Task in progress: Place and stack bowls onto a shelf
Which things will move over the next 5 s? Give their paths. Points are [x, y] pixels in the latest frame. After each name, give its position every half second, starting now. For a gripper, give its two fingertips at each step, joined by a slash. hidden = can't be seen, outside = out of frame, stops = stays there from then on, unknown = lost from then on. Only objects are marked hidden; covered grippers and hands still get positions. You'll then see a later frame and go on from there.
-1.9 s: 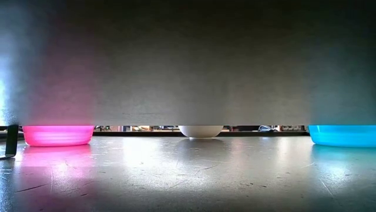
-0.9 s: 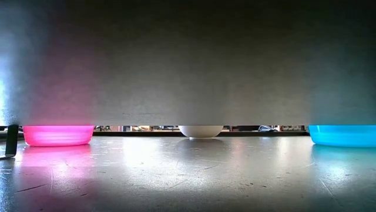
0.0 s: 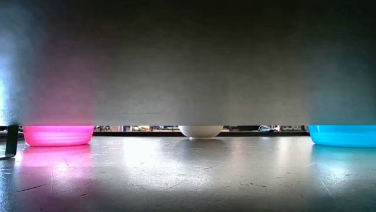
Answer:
black robot gripper: outside outside outside outside [213, 113]/[203, 112] [215, 120]/[210, 118] outside outside outside outside outside

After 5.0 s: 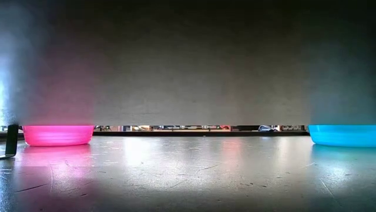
black robot gripper: outside outside outside outside outside outside outside outside [85, 106]/[70, 104] [84, 123]/[70, 120] [77, 136]/[70, 133]

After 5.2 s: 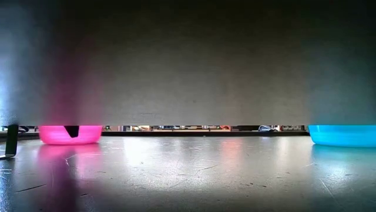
black robot gripper: [73, 138]/[70, 135] [110, 106]/[107, 104] outside outside outside outside outside outside outside outside outside

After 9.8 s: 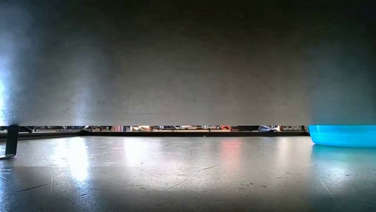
black robot gripper: outside outside outside outside outside outside outside outside outside [351, 112]/[341, 111] [346, 120]/[333, 119]

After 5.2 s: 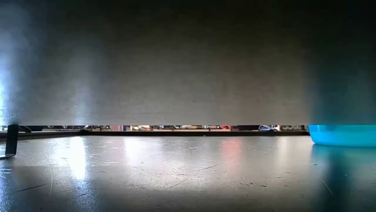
blue bowl: [347, 130] [347, 130] [347, 130] [334, 129] [321, 127] [310, 127] hidden hidden hidden hidden hidden
black robot gripper: [343, 126]/[328, 125] [335, 132]/[326, 131] [329, 133]/[325, 132] [324, 131]/[320, 130] [318, 129]/[314, 128] [314, 128]/[310, 127] outside outside outside outside outside

